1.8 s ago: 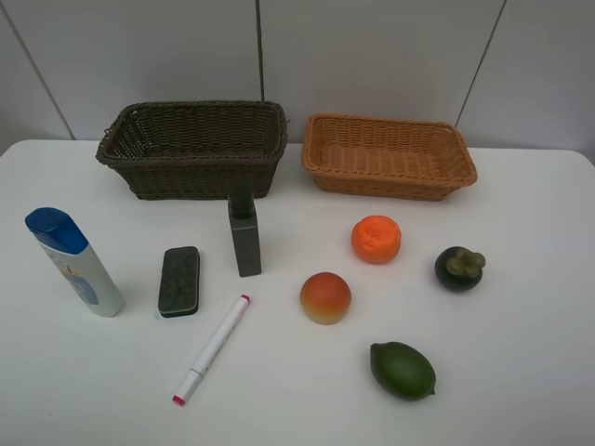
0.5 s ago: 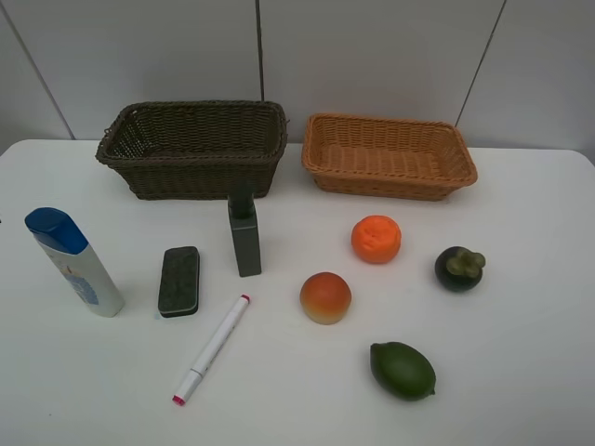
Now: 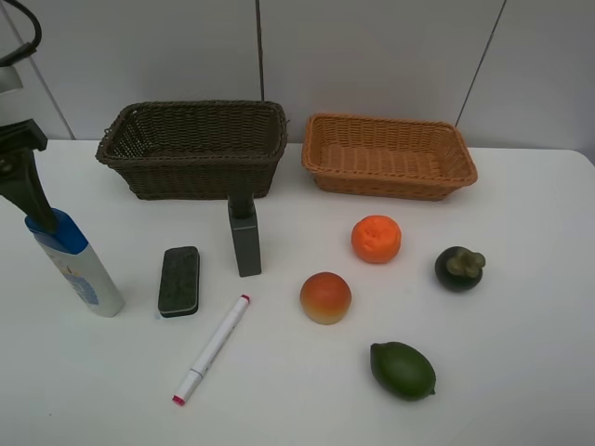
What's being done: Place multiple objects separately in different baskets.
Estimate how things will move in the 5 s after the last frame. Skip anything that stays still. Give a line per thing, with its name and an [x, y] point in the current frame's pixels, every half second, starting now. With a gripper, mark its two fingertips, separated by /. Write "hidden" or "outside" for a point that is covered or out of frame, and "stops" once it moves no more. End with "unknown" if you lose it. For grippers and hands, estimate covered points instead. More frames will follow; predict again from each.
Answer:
white shampoo bottle with blue cap: [76, 263] [76, 263] [76, 263] [76, 263] [75, 265] [72, 267] [79, 254] [116, 188] [152, 123] [149, 132] [143, 147]
left gripper: [0, 269]/[55, 232] [12, 269]/[82, 228] [27, 272]/[99, 230] [30, 275]/[102, 233] [33, 275]/[96, 240] [40, 274]/[89, 250] [54, 258]/[91, 241] [88, 189]/[124, 175] [123, 120]/[157, 109] [130, 111]/[172, 97] [129, 108]/[184, 85]

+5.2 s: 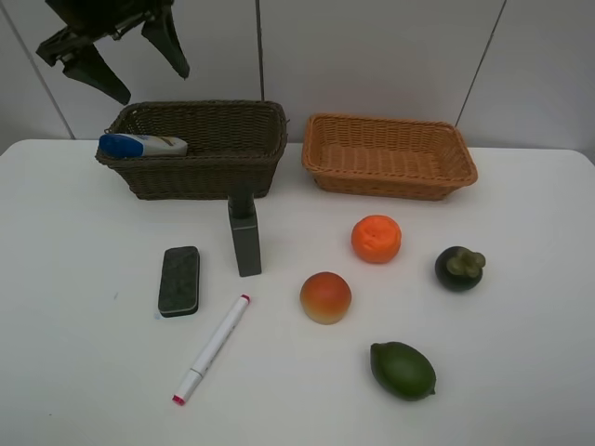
dark rectangular pump bottle: [244, 232] [244, 232] [244, 232] [244, 232] [245, 230] [248, 188] [227, 83] [193, 109] [191, 117] [188, 125] [186, 130]
left gripper: [127, 103]/[187, 77] [178, 147]/[253, 136] [205, 192]/[282, 192] [206, 235]/[272, 237] [218, 238]/[271, 239] [233, 194]/[265, 194] [212, 89]/[241, 85] [178, 110]/[210, 106] [171, 102]/[214, 96] [164, 94]/[218, 85] [147, 141]/[211, 131]

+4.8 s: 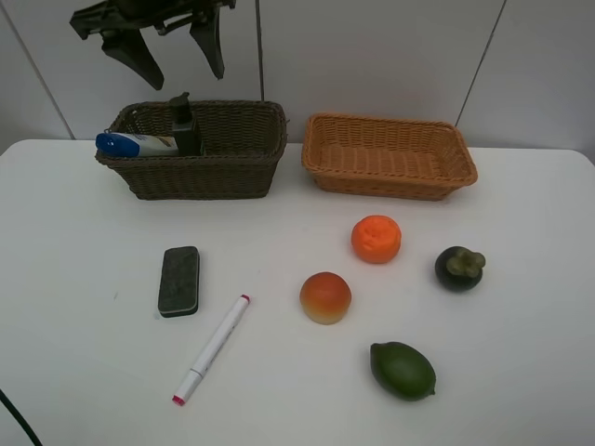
black whiteboard eraser: [179, 281] [179, 281] [179, 281] [179, 281] [179, 281] [193, 249] [220, 187] [227, 124] [240, 127] hidden hidden
left gripper: [159, 89]/[220, 78] [122, 251]/[191, 242] [136, 270]/[199, 259] [147, 287]/[206, 276] [154, 297]/[209, 288] [173, 262]/[221, 255] [202, 196]/[243, 189] [212, 132]/[244, 127] [206, 109]/[253, 104] [196, 162]/[261, 173] [186, 258]/[252, 288]

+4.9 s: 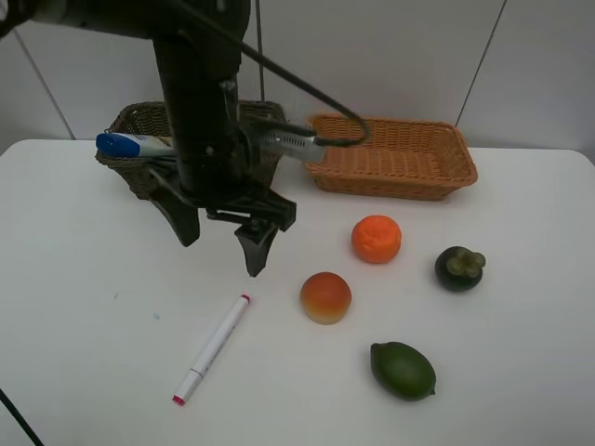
white marker with red ends: [212, 349] [212, 349] [212, 349] [220, 341] [224, 260] [224, 99] [232, 149] stops
left gripper: [187, 246]/[253, 276] [182, 317]/[245, 353] [197, 328]/[253, 362] [215, 324]/[246, 343] [224, 243]/[239, 251] [214, 72]/[233, 74] [181, 84]/[244, 86] [117, 93]/[187, 100] [0, 110]/[58, 117] outside outside

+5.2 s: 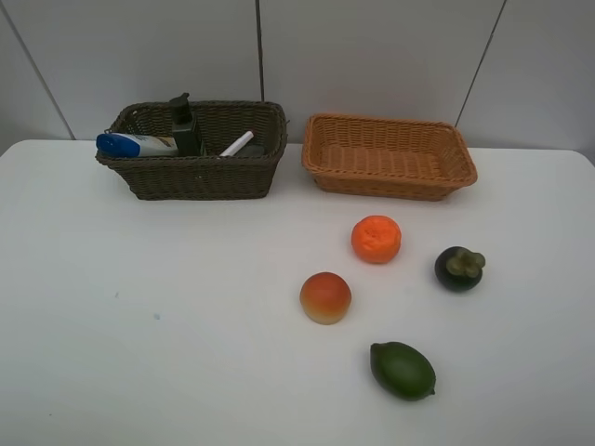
dark mangosteen: [459, 269] [459, 269] [459, 269] [459, 269] [459, 269] [459, 269] [459, 269] [459, 269] [460, 260] [448, 158] [412, 146]
right gripper: outside outside outside outside [522, 235]/[583, 244] [465, 249]/[536, 255] [434, 257]/[498, 253] [428, 277]/[487, 272] [433, 275]/[482, 269] [423, 168]/[473, 166] [402, 142]/[451, 144]

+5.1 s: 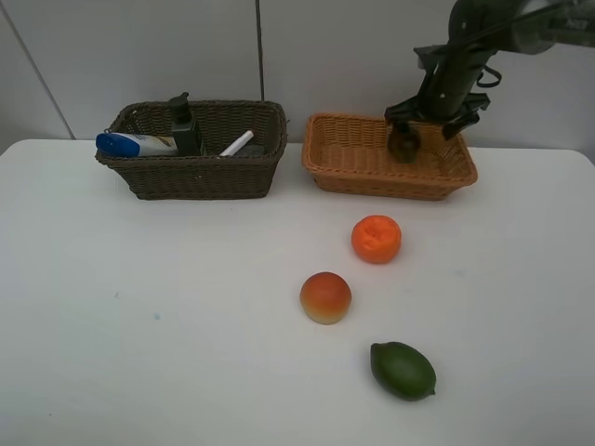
orange tangerine: [376, 239] [376, 239] [376, 239] [376, 239] [376, 239] [385, 232] [409, 197] [433, 162] [436, 157] [435, 158] [433, 160]
right gripper: [397, 136]/[446, 138] [387, 134]/[443, 136] [362, 226]/[419, 214] [353, 248]/[407, 232] [348, 249]/[401, 233] [361, 251]/[409, 232] [388, 207]/[438, 197] [415, 163]/[467, 161] [413, 208]/[459, 206] [404, 275]/[442, 271] [395, 342]/[424, 336]

